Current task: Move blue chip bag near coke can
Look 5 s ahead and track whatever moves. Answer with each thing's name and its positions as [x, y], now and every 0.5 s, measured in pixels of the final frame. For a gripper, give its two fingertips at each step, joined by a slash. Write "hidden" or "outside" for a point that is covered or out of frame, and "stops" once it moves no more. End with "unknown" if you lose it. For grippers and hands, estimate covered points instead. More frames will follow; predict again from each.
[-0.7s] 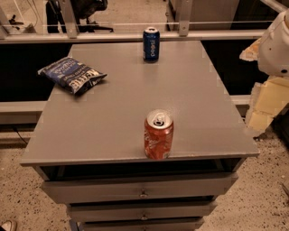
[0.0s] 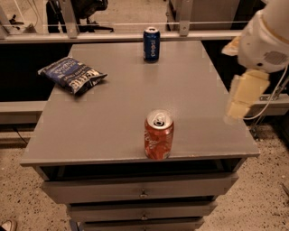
blue chip bag: [72, 75] [72, 75] [72, 75] [72, 75] [72, 75] [72, 75] [72, 74] [71, 73] [77, 69] [87, 65] [104, 70]
robot gripper with yellow fingers: [230, 121]/[223, 51] [201, 110]/[197, 47] [172, 99]/[170, 42] [141, 90]/[143, 38] [103, 85]/[110, 39] [83, 90]/[93, 47] [71, 89]/[80, 62] [67, 87]/[72, 76] [75, 79]/[78, 71] [88, 71]/[91, 63] [110, 76]/[110, 65]

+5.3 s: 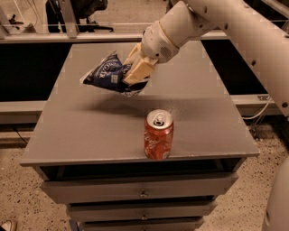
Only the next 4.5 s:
blue chip bag: [116, 77] [134, 91] [142, 100] [149, 106] [154, 107] [158, 108] [158, 111] [163, 107] [166, 106] [166, 106]
robot gripper with yellow fingers: [126, 82]/[124, 69] [147, 95]/[141, 82] [157, 102]/[148, 89] [165, 107]/[154, 93] [170, 109]/[159, 95] [174, 110]/[161, 96] [175, 111]/[160, 97] [193, 119]/[150, 83] [205, 120]/[154, 74] [223, 104]/[182, 50]

